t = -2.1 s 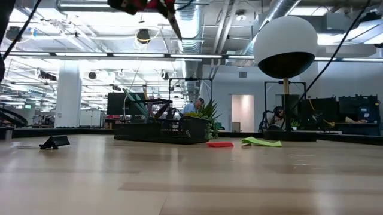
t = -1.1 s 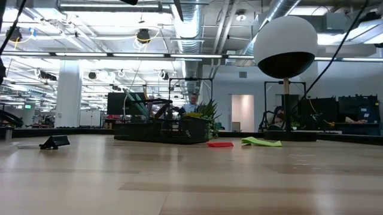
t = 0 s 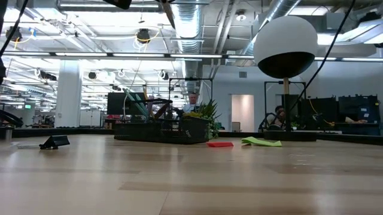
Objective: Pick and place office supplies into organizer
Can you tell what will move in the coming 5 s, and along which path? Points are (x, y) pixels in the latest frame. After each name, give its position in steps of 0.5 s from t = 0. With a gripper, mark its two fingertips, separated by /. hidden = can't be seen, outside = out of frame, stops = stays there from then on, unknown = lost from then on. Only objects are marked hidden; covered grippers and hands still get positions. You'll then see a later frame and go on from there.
red-handled scissors: (165, 2) (160, 5) (160, 6) (160, 7) (159, 9) (159, 10) (165, 16) (158, 35) (151, 57) (149, 80) (151, 100)
robot's right gripper: outside outside outside outside outside outside outside outside (150, 36)/(151, 37) (157, 66)/(158, 67) (155, 81)/(158, 82)

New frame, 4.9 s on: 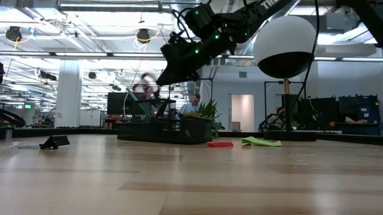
robot's right gripper: (156, 81)/(158, 82) (155, 48)/(159, 51) (234, 4)/(227, 13) (275, 87)/(271, 91) (251, 96)/(249, 98) (259, 134)/(257, 136) (256, 139)/(254, 141) (269, 136)/(267, 139) (275, 128)/(270, 127) (246, 74)/(247, 77) (255, 116)/(256, 118)

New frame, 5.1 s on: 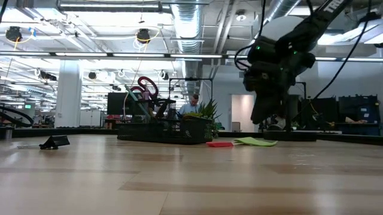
green sticky notes: (256, 142) (256, 142) (256, 142) (256, 142) (259, 142) (266, 143) (275, 144) (281, 144) (279, 144) (271, 144) (260, 143)
robot's right gripper: (253, 120)/(254, 122) (246, 124)/(247, 127) (246, 126)/(249, 131) (241, 141)/(245, 146) (250, 146)/(253, 149) (263, 139)/(266, 142) (274, 138)/(277, 142) (277, 133)/(280, 136) (276, 147)/(278, 149) (270, 147)/(272, 149) (258, 148)/(258, 149)

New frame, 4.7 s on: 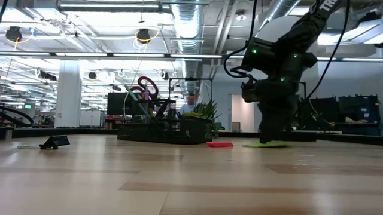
green sticky notes: (266, 145) (255, 143) (234, 122) (205, 89) (192, 111) (192, 125) stops
robot's right gripper: (269, 151)/(270, 152) (255, 146)/(255, 146) (245, 115)/(245, 115) (213, 69)/(213, 69) (196, 98)/(197, 99) (192, 95)/(197, 100) (222, 72)/(218, 77) (228, 137)/(223, 136) (218, 137)/(212, 134) (212, 141)/(201, 135) (220, 143)/(206, 136)

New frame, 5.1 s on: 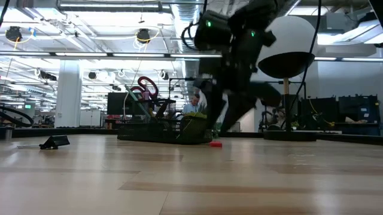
robot's left gripper: outside outside outside outside outside outside outside outside (184, 8)/(188, 4) (197, 21)/(199, 15) (216, 94)/(222, 87)
robot's right gripper: (221, 136)/(208, 131) (223, 137)/(206, 131) (234, 157)/(215, 152) (236, 158)/(233, 158) (222, 142)/(219, 142) (205, 133)/(205, 133) (255, 98)/(248, 102) outside outside outside outside

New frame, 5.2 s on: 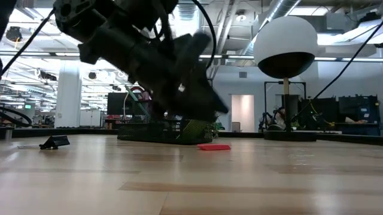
red eraser: (214, 147) (214, 147) (215, 147) (216, 147) (216, 147) (203, 140) (147, 105) (140, 111) (145, 128) hidden hidden
robot's left gripper: (220, 115)/(230, 107) (212, 155)/(223, 153) (200, 177)/(213, 180) (207, 176)/(217, 180) (203, 182)/(213, 185) (204, 177)/(209, 177) (139, 102)/(142, 103) (139, 123)/(142, 124) (144, 128)/(151, 130) (151, 79)/(157, 78) (87, 51)/(88, 49)

